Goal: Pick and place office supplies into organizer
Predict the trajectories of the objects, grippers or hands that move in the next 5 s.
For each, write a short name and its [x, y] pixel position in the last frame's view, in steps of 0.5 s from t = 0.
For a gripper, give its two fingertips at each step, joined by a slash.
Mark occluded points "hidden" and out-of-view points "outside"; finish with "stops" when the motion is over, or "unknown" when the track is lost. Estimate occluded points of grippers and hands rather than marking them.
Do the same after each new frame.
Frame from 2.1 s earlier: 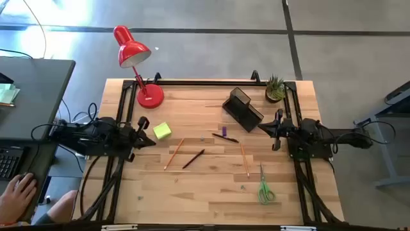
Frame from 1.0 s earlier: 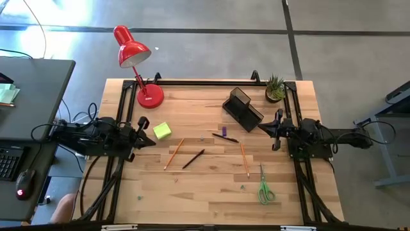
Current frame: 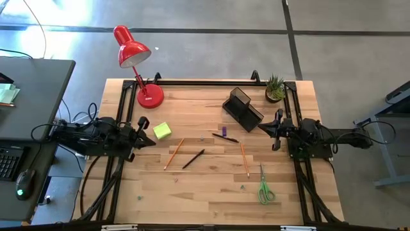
robot's left gripper: [156, 144]/[156, 144] [156, 144]/[156, 144] [156, 144]/[156, 144] [157, 140]/[157, 140] [160, 141]/[160, 141] [157, 121]/[157, 121] [159, 126]/[159, 126] [159, 127]/[159, 127] [172, 136]/[172, 136] [194, 152]/[194, 152] [195, 157]/[197, 161]
robot's right gripper: [258, 125]/[258, 125] [258, 125]/[258, 125] [258, 125]/[258, 125] [258, 125]/[258, 125] [259, 123]/[259, 123] [254, 127]/[254, 127] [239, 135]/[240, 133] [234, 139]/[235, 138] [234, 140]/[235, 138] [236, 132]/[237, 129] [237, 130]/[238, 126]

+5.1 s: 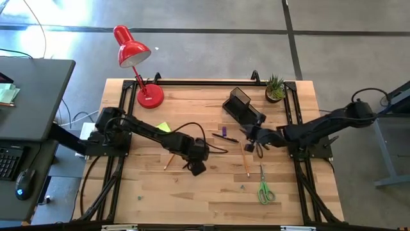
black pen: [193, 159] [193, 158] [192, 157] [192, 156] [199, 152] [206, 149] [209, 150] [208, 152] [208, 152] [209, 143] [221, 115]
robot's left gripper: [195, 156]/[198, 161] [197, 154]/[200, 159] [195, 155]/[197, 158] [198, 153]/[198, 153] [217, 149]/[217, 149] [213, 149]/[213, 149] [210, 151]/[210, 151] [210, 153]/[210, 153] [210, 153]/[210, 153] [210, 149]/[209, 155] [198, 130]/[200, 141]
robot's right gripper: [239, 129]/[240, 126] [241, 127]/[242, 124] [240, 128]/[241, 125] [239, 130]/[240, 127] [238, 144]/[238, 141] [241, 146]/[240, 142] [221, 147]/[220, 138] [209, 153]/[207, 146] [208, 152]/[208, 151] [208, 148]/[207, 147] [218, 108]/[219, 107]

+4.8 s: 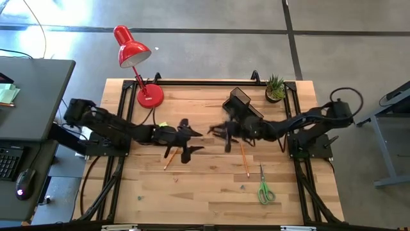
black pen: [211, 129] [233, 102] [239, 105] [240, 107] hidden hidden hidden hidden hidden hidden hidden
robot's left gripper: [203, 136]/[204, 147] [198, 133]/[199, 141] [198, 135]/[199, 141] [196, 136]/[198, 143] [193, 136]/[195, 142] [192, 142]/[192, 149] stops
robot's right gripper: [210, 128]/[210, 127] [233, 86]/[234, 86] [237, 88]/[238, 87] [235, 93]/[238, 89] [227, 127]/[229, 122] [230, 153]/[230, 147] [235, 183]/[236, 177] [241, 189]/[242, 183] stops

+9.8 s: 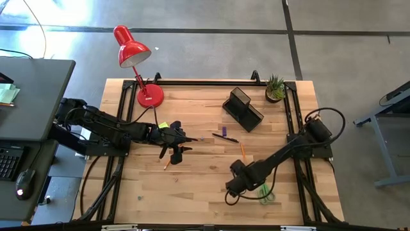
robot's right gripper: [239, 183]/[244, 179] [239, 187]/[243, 183] [240, 186]/[244, 182] [242, 182]/[244, 180] [245, 185]/[245, 184] [242, 203]/[245, 199] [244, 199]/[249, 195] [243, 200]/[247, 196] [244, 201]/[248, 196] [245, 200]/[248, 196] [246, 198]/[247, 196]

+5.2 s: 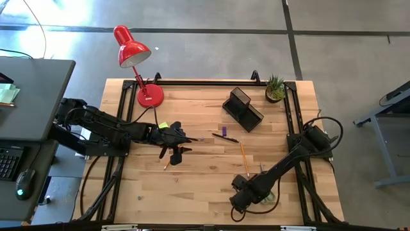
robot's left gripper: [191, 143]/[192, 149] [191, 143]/[192, 149] [191, 143]/[192, 149] [191, 142]/[191, 149] [191, 142]/[191, 149] [191, 142]/[191, 148] [190, 143]/[191, 149] [185, 148]/[186, 154] [181, 169]/[179, 175] [178, 171]/[176, 179] [178, 174]/[176, 180]
robot's right gripper: [245, 198]/[247, 196] [238, 178]/[239, 176] [225, 123]/[227, 121] [232, 110]/[235, 108] [228, 119]/[233, 113] [226, 140]/[230, 135] [234, 140]/[238, 136] [229, 131]/[233, 127] [217, 163]/[218, 157] [211, 167]/[211, 161] [213, 162]/[213, 156]

